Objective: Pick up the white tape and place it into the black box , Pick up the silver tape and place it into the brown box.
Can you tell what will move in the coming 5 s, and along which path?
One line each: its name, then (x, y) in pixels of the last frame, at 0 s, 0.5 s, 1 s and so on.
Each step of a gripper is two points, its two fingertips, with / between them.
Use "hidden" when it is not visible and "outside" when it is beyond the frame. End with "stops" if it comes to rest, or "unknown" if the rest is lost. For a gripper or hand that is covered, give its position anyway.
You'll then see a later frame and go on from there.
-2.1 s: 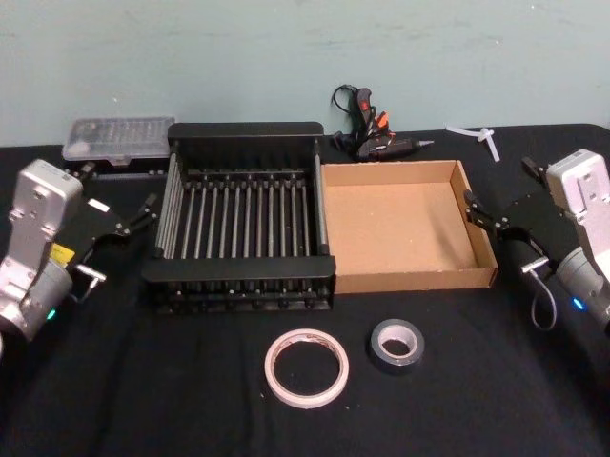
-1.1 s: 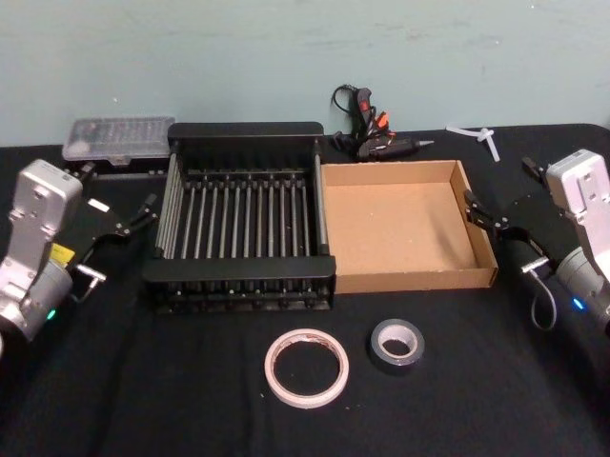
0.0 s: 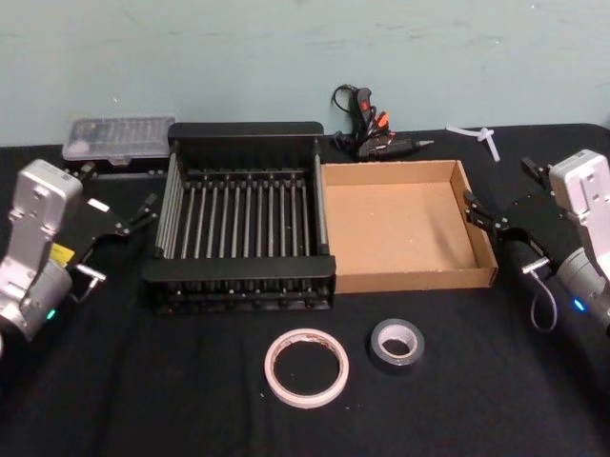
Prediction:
robot's right gripper: (468, 184)/(523, 156) (467, 187)/(523, 159) (464, 211)/(520, 184) (446, 262)/(501, 234) (423, 306)/(474, 276) (408, 324)/(457, 292) (398, 325)/(446, 293) (395, 326)/(442, 295) (394, 327)/(442, 296) (401, 321)/(433, 301) (415, 315)/(424, 309)

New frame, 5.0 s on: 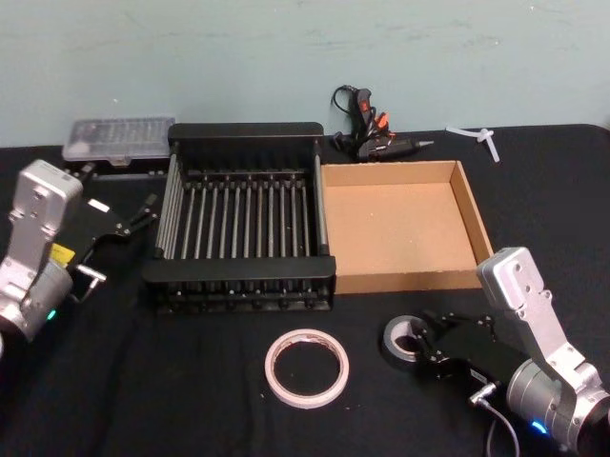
silver tape roll: (408, 342) (406, 337) (403, 299) (400, 245) (402, 200) (401, 179) (392, 193) (391, 203) (391, 208) (394, 213) (394, 214)
robot's right gripper: (415, 315)/(424, 309) (416, 309)/(423, 304) (412, 275)/(420, 270) (413, 220)/(420, 215) (416, 170)/(424, 166) (413, 154)/(420, 150) (402, 173)/(409, 170) (401, 184)/(408, 181) (399, 185)/(409, 181) (387, 188)/(419, 175) (380, 190)/(427, 170)

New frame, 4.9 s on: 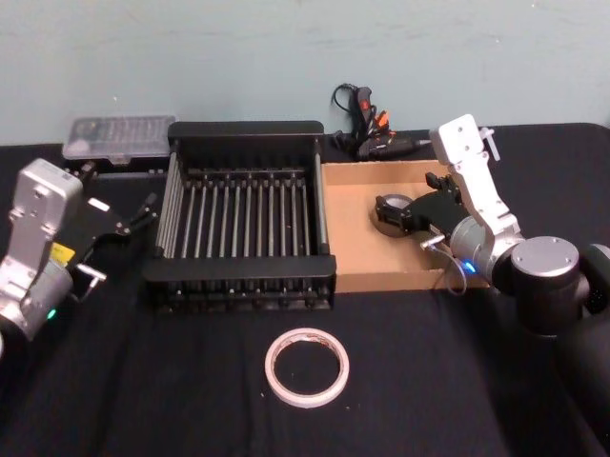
robot's right gripper: (380, 191)/(427, 172) (384, 172)/(433, 152) (391, 179)/(441, 154) (375, 254)/(421, 221) (344, 301)/(389, 267) (321, 328)/(363, 290) (308, 345)/(347, 302) (305, 347)/(343, 305) (304, 349)/(343, 307) stops

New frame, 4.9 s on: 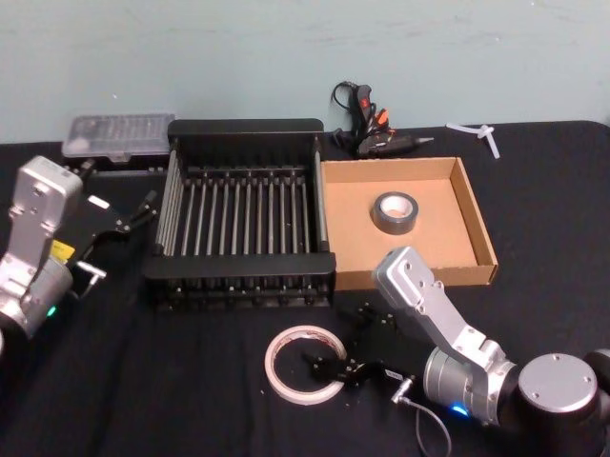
white tape roll: (307, 367) (307, 367) (312, 367) (307, 356) (302, 345) (296, 310) (290, 258) (284, 206) (258, 185) (247, 186) (253, 203)
robot's right gripper: (305, 347)/(341, 308) (315, 337)/(333, 317) (324, 330)/(328, 325) (323, 326)/(327, 321) (315, 309)/(319, 303) (312, 280)/(316, 275) (312, 226)/(317, 221) (302, 171)/(308, 166) (276, 151)/(281, 147) (264, 154)/(269, 150) (265, 164)/(270, 160)

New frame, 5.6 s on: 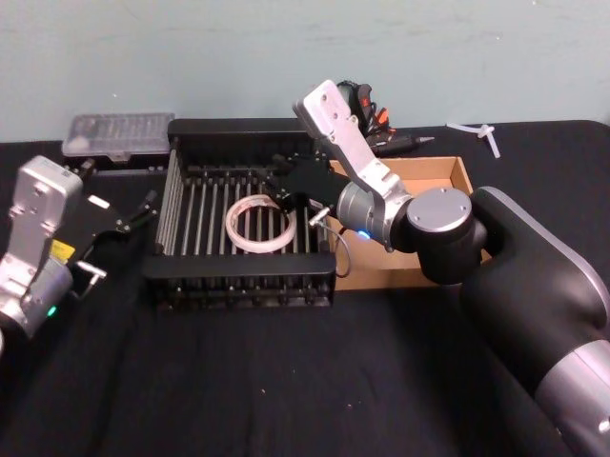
robot's right gripper: (260, 167)/(272, 157) (249, 174)/(280, 149) (245, 178)/(286, 145) (260, 143)/(305, 112) (331, 101)/(382, 75) (412, 119)/(466, 100) (446, 158)/(501, 141) (446, 179)/(501, 161) stops

